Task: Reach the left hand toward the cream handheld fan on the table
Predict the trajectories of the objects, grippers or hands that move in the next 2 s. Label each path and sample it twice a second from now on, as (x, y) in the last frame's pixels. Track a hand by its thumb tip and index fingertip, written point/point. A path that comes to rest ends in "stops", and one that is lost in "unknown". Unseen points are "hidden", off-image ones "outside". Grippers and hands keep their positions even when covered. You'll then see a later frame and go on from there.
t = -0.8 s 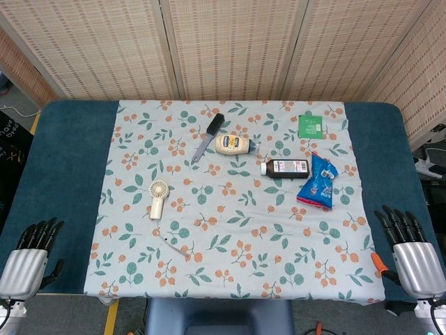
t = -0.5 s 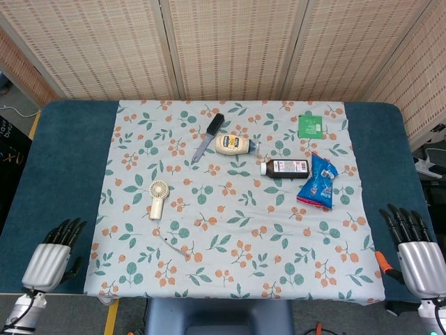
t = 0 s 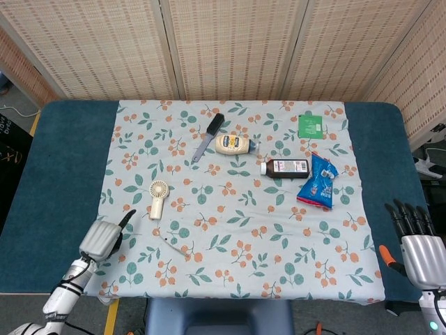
left robot hand: (121, 234)/(135, 210) (137, 221)/(150, 198) (144, 221)/(158, 198) stops

